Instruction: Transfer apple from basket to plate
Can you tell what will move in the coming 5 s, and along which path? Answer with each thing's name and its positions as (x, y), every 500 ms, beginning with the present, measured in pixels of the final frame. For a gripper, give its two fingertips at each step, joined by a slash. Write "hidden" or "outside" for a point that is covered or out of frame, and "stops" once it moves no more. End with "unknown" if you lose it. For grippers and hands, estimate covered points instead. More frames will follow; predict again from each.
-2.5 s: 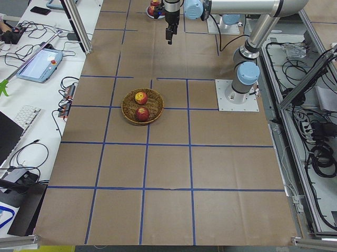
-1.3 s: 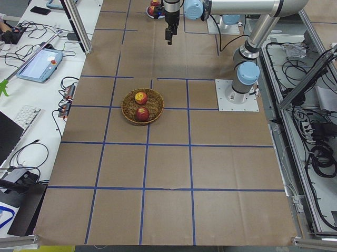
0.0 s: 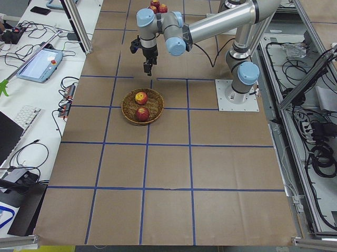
red-yellow apple: (141, 98) (141, 98) (141, 98) (140, 93) (139, 89) (139, 83) (144, 63) (148, 50) stops
robot's left gripper: (151, 75)/(156, 64) (137, 93)/(144, 83) (136, 102)/(143, 92) (139, 105)/(144, 95) (139, 103)/(142, 97) (137, 86)/(140, 81) (142, 61)/(144, 56) (149, 52)/(151, 47) (150, 52)/(151, 48) (150, 53)/(151, 48) (149, 51)/(151, 43)

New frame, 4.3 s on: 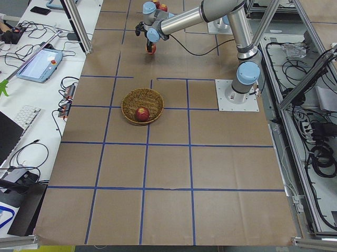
red-yellow apple: (151, 49) (151, 49) (151, 50) (151, 50) (151, 50) (151, 50) (151, 50) (151, 50) (151, 50) (149, 43) (148, 38)
robot's left gripper: (150, 53)/(151, 48) (149, 53)/(151, 45) (149, 46)/(152, 37) (157, 40)/(160, 31) (168, 36)/(171, 26) stops
robot's right gripper: outside outside outside outside (159, 0)/outside (154, 19)/(156, 12) (151, 38)/(153, 30) (150, 52)/(151, 44) (150, 56)/(152, 49) (149, 51)/(150, 47) (148, 29)/(149, 24)

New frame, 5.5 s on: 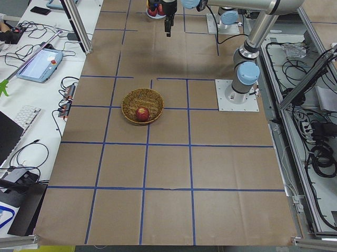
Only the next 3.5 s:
robot's right gripper: (152, 8)/(152, 4) outside (158, 3)/outside (156, 6)/(156, 3) (155, 4)/outside outside outside outside

